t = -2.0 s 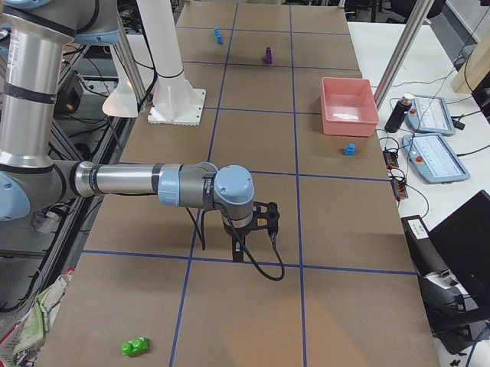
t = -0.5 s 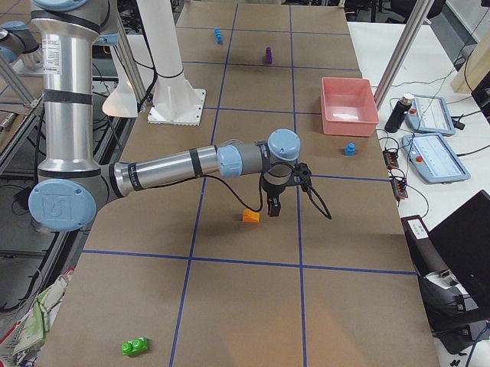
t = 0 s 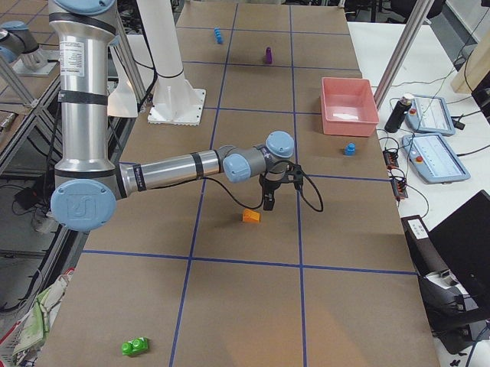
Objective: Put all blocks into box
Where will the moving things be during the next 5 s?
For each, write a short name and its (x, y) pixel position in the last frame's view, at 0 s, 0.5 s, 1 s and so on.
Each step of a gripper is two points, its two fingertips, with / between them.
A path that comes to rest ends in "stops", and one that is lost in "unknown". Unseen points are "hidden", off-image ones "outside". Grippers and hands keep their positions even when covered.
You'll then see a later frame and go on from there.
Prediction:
orange block: (251, 216) (251, 216) (251, 216) (251, 216) (261, 203) (271, 190) (286, 170) (301, 149) (316, 126) (327, 108) (334, 95)
robot's left gripper: outside outside outside outside outside (279, 5)/(274, 9) (279, 17)/(269, 22) (277, 31)/(264, 33) (276, 43)/(263, 46) (275, 48)/(263, 51) (275, 53)/(262, 55)
robot's right gripper: (265, 188)/(266, 209) (260, 198)/(261, 218) (253, 202)/(254, 221) (250, 207)/(250, 222) (253, 208)/(253, 215) (266, 187)/(266, 195) (281, 169)/(281, 177) (299, 147)/(299, 155) (314, 122)/(314, 129) (323, 102)/(323, 109) (328, 89)/(328, 96)

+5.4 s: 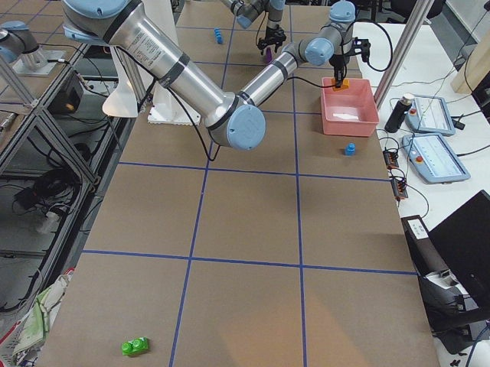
orange block: (341, 84) (339, 91) (338, 98) (336, 106) (334, 114) (333, 117) (333, 117) (333, 117) hidden hidden hidden
purple block: (269, 55) (269, 55) (269, 55) (269, 55) (269, 55) (268, 54) (270, 50) (277, 46) (286, 46) (296, 46) (306, 48)
robot's left gripper: (274, 54)/(262, 56) (274, 54)/(261, 56) (273, 54)/(261, 56) (273, 54)/(261, 56) (273, 55)/(261, 57) (269, 56)/(264, 57) (270, 49)/(266, 51) (275, 47)/(272, 49) (284, 46)/(282, 48) (293, 46)/(291, 48) (306, 49)/(304, 52)
robot's right gripper: (337, 82)/(338, 88) (340, 88)/(340, 93) (336, 96)/(337, 101) (335, 98)/(336, 105) (341, 86)/(343, 101) (351, 77)/(352, 94) (351, 83)/(354, 100) (352, 109)/(356, 124) (357, 132)/(361, 147) (350, 138)/(355, 152) (350, 141)/(355, 154)

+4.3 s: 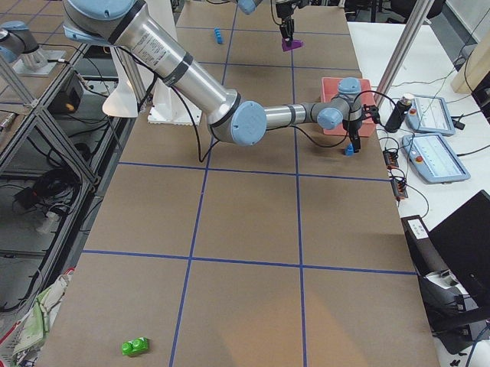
purple block: (292, 45) (303, 47) (311, 50) (319, 53) (331, 61) (342, 70) (339, 83) (337, 96) (335, 108) stops
small blue block: (350, 149) (350, 149) (350, 149) (350, 149) (362, 141) (372, 133) (369, 121) (365, 109) (362, 99) (358, 106) (354, 112)
robot's left gripper: (291, 46)/(289, 48) (302, 48)/(300, 50) (310, 51)/(309, 53) (317, 53)/(316, 56) (324, 59)/(323, 62) (341, 71)/(341, 74) (343, 80)/(343, 84) (342, 76)/(343, 85) (340, 66)/(341, 76) (322, 51)/(320, 59) (296, 38)/(292, 45)
robot's right gripper: (352, 138)/(356, 152) (350, 139)/(355, 153) (349, 143)/(354, 155) (347, 147)/(350, 156) (352, 147)/(354, 152) (371, 128)/(373, 134) (370, 106)/(372, 112) (367, 102)/(369, 108) (358, 97)/(361, 103) (350, 100)/(352, 104) (344, 100)/(347, 105)

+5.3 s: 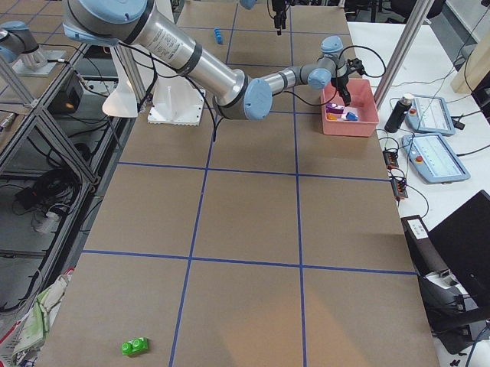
robot's left gripper: (283, 31)/(279, 37) (267, 23)/(261, 28) (252, 19)/(245, 24) (236, 22)/(227, 26) (226, 26)/(216, 29) (225, 28)/(215, 31) (223, 31)/(213, 35) (223, 36)/(212, 40) (222, 37)/(212, 41) (218, 38)/(214, 39) (216, 32)/(212, 33)
robot's right gripper: (342, 97)/(348, 106) (345, 86)/(351, 99) (340, 83)/(343, 98) (329, 110)/(331, 127) (318, 135)/(320, 155) (310, 150)/(312, 171) (307, 160)/(309, 182) (300, 176)/(304, 199) (294, 186)/(297, 210) (292, 191)/(296, 215) (279, 210)/(284, 234)

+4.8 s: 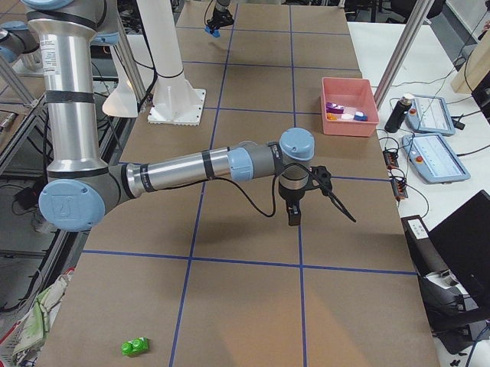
long blue block: (212, 31) (219, 29) (225, 27) (235, 25) (245, 24) (257, 25) (268, 25) (278, 25) (290, 25) (308, 39) (330, 63)
green block: (135, 347) (135, 347) (135, 347) (135, 347) (135, 347) (135, 347) (135, 347) (135, 347) (139, 349) (162, 338) (197, 318)
robot's left gripper: (215, 35)/(211, 36) (219, 30)/(216, 31) (228, 30)/(225, 31) (239, 28)/(236, 29) (247, 27)/(244, 27) (258, 27)/(255, 27) (270, 27)/(268, 28) (279, 27)/(276, 28) (293, 25)/(291, 27) (311, 33)/(311, 34) (333, 62)/(334, 63)
robot's right gripper: (287, 199)/(292, 223) (262, 225)/(267, 250) (224, 264)/(230, 291) (188, 299)/(194, 329) (161, 311)/(164, 342) (146, 320)/(147, 351) (140, 326)/(140, 358) (138, 334)/(138, 357) (141, 340)/(141, 352) (160, 340)/(160, 353) (198, 317)/(199, 330)

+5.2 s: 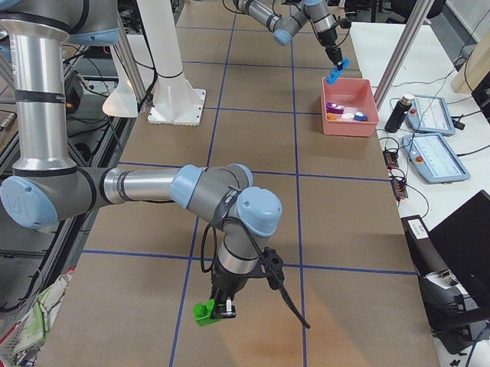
long blue block: (338, 71) (339, 94) hidden hidden hidden (337, 97) stops
green block: (208, 312) (266, 256) (300, 192) (331, 128) (338, 114) (344, 101) (345, 100) (352, 108) (360, 119) stops
robot's left gripper: (338, 70)/(340, 71) (341, 80)/(346, 81) (337, 73)/(346, 75) (338, 46)/(346, 50) (325, 18)/(330, 24) (307, 2)/(308, 10) outside/(293, 3) outside outside outside outside
robot's right gripper: (214, 303)/(215, 316) (267, 250)/(271, 262) (320, 180)/(325, 189) (331, 126)/(335, 133) (335, 102)/(338, 108) (345, 96)/(348, 101) (348, 97)/(350, 102) (346, 93)/(349, 102) (345, 99)/(350, 113) (328, 140)/(336, 156) (309, 181)/(318, 202)

